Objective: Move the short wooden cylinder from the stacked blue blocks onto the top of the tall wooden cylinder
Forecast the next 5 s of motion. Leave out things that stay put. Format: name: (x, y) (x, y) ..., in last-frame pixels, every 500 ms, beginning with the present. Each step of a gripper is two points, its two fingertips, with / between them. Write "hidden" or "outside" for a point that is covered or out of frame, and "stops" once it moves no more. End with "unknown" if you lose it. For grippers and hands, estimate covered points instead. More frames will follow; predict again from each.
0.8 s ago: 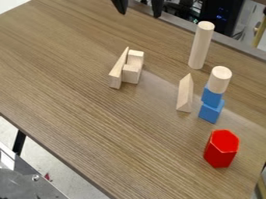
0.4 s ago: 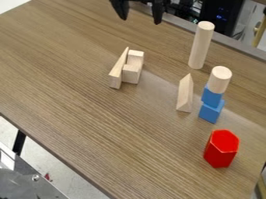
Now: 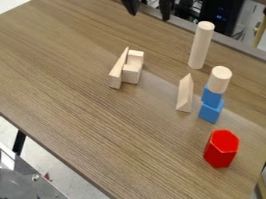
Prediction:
short wooden cylinder: (219, 80) (219, 80) (219, 80) (219, 80) (219, 80) (219, 80) (219, 80) (217, 78) (218, 68) (222, 47) (219, 28)
black robot gripper: (134, 15)/(165, 20) (169, 27)/(198, 39) (204, 40)/(231, 57) (203, 43)/(231, 61) (202, 47)/(230, 66) (202, 53)/(230, 73) (202, 59)/(230, 80) (203, 66)/(225, 83) (205, 63)/(223, 75) (209, 43)/(228, 54) (206, 24)/(225, 36)

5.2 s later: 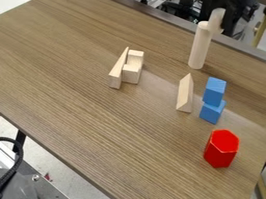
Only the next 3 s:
short wooden cylinder: (218, 21) (224, 12) (216, 11) (210, 12) stops
black robot gripper: (205, 16)/(224, 29) (213, 8)/(230, 19) (206, 9)/(222, 18) (201, 9)/(216, 18) stops

